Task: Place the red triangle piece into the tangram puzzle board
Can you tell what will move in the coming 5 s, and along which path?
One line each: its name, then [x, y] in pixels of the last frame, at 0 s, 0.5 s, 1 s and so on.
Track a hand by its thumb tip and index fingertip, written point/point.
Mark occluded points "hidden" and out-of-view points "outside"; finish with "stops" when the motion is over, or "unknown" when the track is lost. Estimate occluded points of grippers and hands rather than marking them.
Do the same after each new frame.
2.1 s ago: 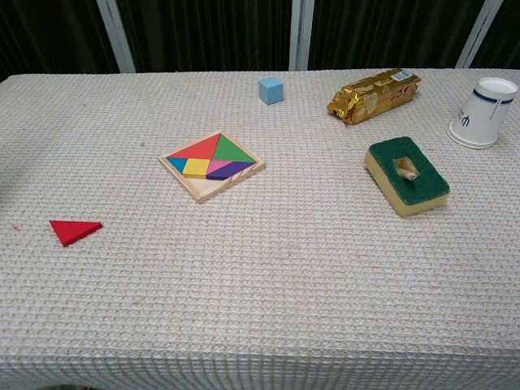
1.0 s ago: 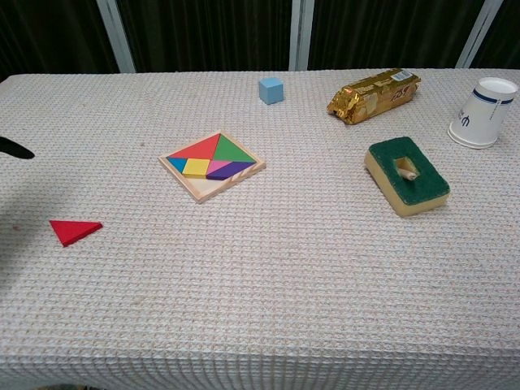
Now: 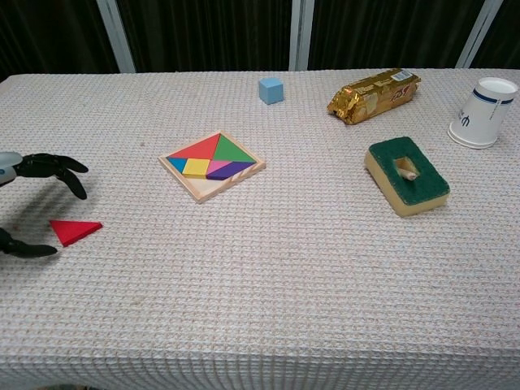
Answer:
red triangle piece: [72, 231] [73, 230] [73, 229] [73, 229] [73, 229] [73, 228] [83, 216] [124, 194] [188, 175] [199, 174] [201, 170]
black and silver robot hand: [56, 250]/[84, 197] [63, 245]/[84, 204] [65, 245]/[85, 206] [68, 246]/[87, 211] [71, 248]/[84, 218] [71, 247]/[79, 219] [80, 235]/[89, 207] [121, 212]/[129, 185] [185, 191]/[193, 167] [200, 188]/[204, 167] [202, 184]/[204, 163]

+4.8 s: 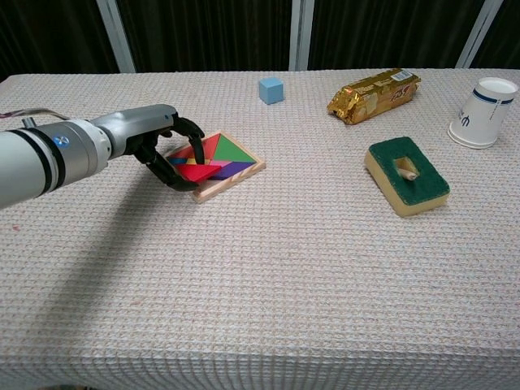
red triangle piece: [197, 171] [206, 168] [202, 176] [205, 180] stops
black and silver robot hand: [198, 185]/[201, 164] [209, 182]/[209, 161] [205, 190]/[205, 168] [208, 194]/[207, 172] [208, 194]/[212, 172] [212, 185]/[219, 155] [220, 181]/[229, 142] [218, 184]/[226, 145] [214, 182]/[219, 145] [217, 173]/[223, 134] [132, 141]/[145, 89]

